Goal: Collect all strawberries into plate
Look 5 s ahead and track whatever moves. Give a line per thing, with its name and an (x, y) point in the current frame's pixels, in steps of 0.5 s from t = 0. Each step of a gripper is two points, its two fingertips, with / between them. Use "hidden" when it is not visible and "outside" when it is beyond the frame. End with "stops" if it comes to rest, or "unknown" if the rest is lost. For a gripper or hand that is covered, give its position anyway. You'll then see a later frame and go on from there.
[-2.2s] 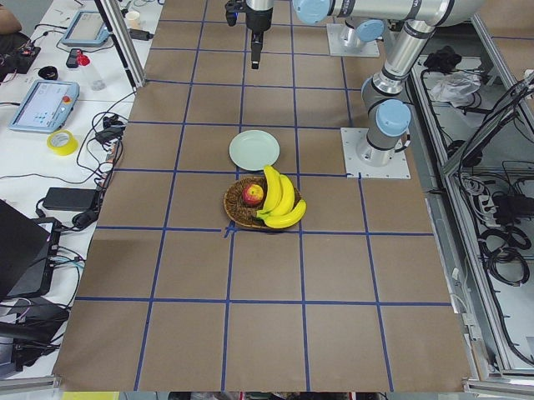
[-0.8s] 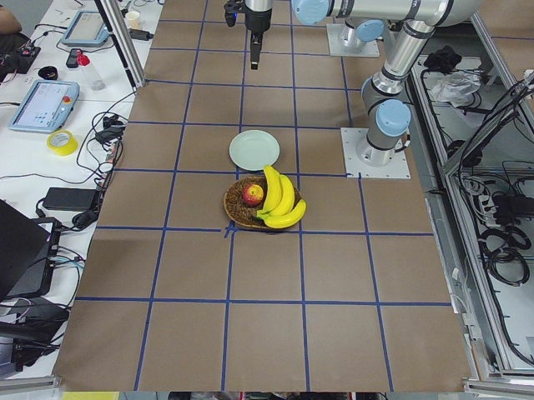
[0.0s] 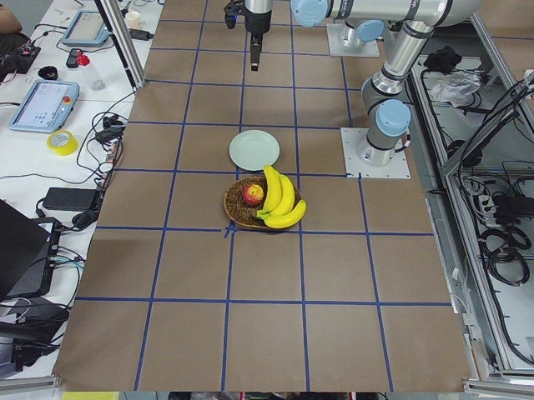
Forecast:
robot's right gripper: outside outside outside outside (258, 7)/outside (259, 28)/(260, 18) (262, 42)/(258, 32) (267, 45)/(253, 39) (269, 48)/(253, 47) (269, 46)/(253, 47) (262, 48)/(256, 48)

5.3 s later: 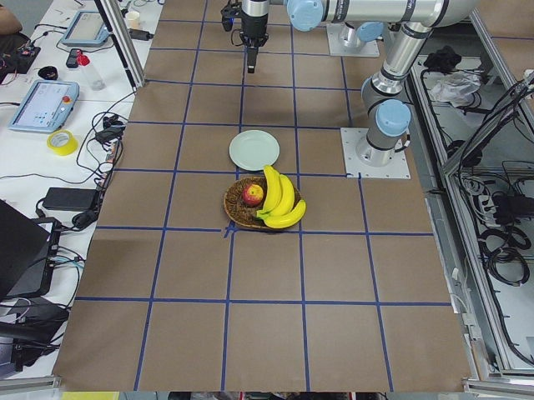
robot's left gripper: (251, 74)/(252, 57) (251, 74)/(252, 57) (251, 74)/(252, 58) (251, 74)/(252, 58) (251, 75)/(250, 58) (249, 68)/(243, 52) (255, 78)/(244, 65) (258, 90)/(246, 79) (258, 94)/(249, 87) (254, 92)/(249, 87) (245, 97)/(242, 92)
robot's right gripper: (258, 55)/(252, 54) (257, 75)/(250, 75) (259, 92)/(252, 92) (261, 73)/(244, 70) (259, 44)/(242, 43) (261, 32)/(245, 34) (267, 41)/(251, 43) (265, 43)/(254, 44) (260, 42)/(255, 42) (263, 55)/(258, 54) (274, 74)/(268, 71)

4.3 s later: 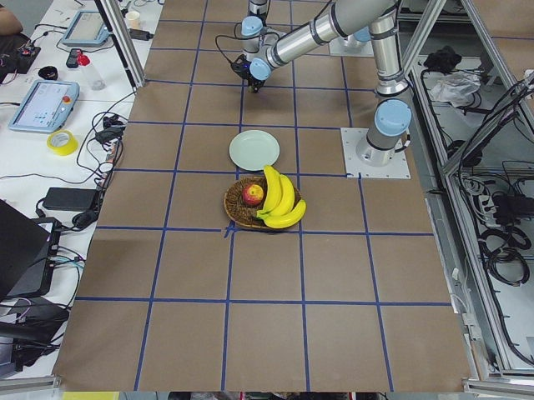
strawberry: (252, 88) (247, 91) (246, 108) (249, 133) (253, 148) (259, 157) (262, 162) stops
strawberry: hidden hidden hidden (259, 102) (259, 102) (258, 103) (258, 103) (258, 103) (258, 103) (257, 104) (247, 118)
robot's left gripper: (256, 93)/(250, 89) (247, 94)/(243, 89) (243, 109)/(241, 104) (249, 139)/(249, 133) (252, 149)/(251, 141) (246, 141)/(245, 124) (251, 109)/(248, 95) (260, 104)/(256, 92) (258, 109)/(257, 98) (258, 109)/(258, 103) (241, 109)/(241, 104)
robot's right gripper: (261, 49)/(255, 48) (271, 68)/(265, 66) (273, 88)/(268, 86) (268, 101)/(263, 98) (264, 82)/(250, 74) (261, 51)/(246, 45) (262, 34)/(248, 29) (265, 34)/(255, 27) (267, 37)/(260, 30) stops

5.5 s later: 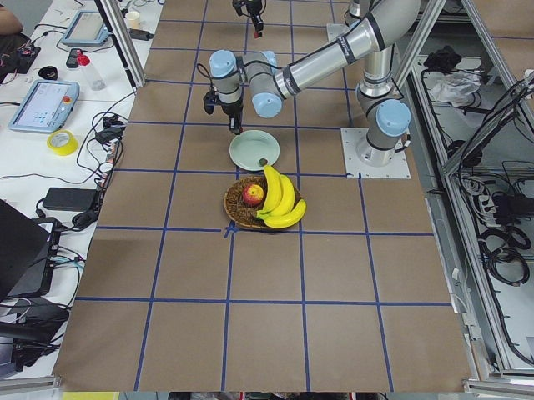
strawberry: (238, 131) (247, 145) (245, 150) (242, 153) (239, 156) stops
strawberry: (257, 34) (270, 65) (273, 77) (275, 87) (277, 97) stops
robot's left gripper: (239, 135)/(239, 129) (248, 149)/(249, 142) (245, 151)/(246, 135) (237, 140)/(239, 125) (236, 128)/(238, 114) (252, 95)/(252, 82) (271, 102)/(269, 90) (277, 104)/(276, 93) stops
robot's right gripper: (262, 40)/(260, 37) (273, 71)/(272, 68) (281, 93)/(280, 91) (280, 94)/(278, 91) (270, 72)/(266, 66) (270, 28)/(266, 18) outside outside outside outside outside

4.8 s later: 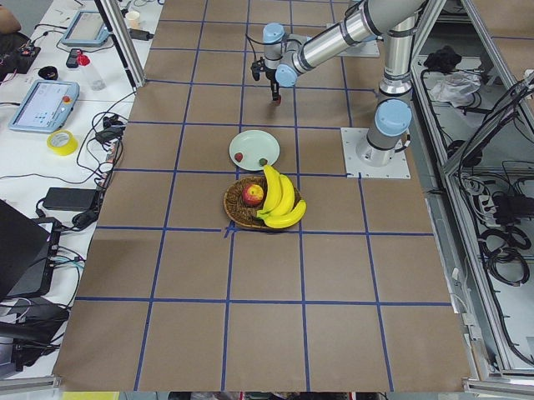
strawberry: (277, 99) (277, 99) (276, 98) (270, 103) (257, 116) (252, 129) (253, 143) (254, 157) stops
robot's left gripper: (276, 101)/(275, 97) (275, 101)/(275, 96) (275, 100)/(275, 96) (272, 100)/(272, 95) (255, 108)/(256, 104) (247, 140)/(249, 134) (248, 151)/(249, 145) (247, 145)/(250, 130) (254, 104)/(256, 89) (259, 71)/(260, 57) (253, 61)/(254, 47)

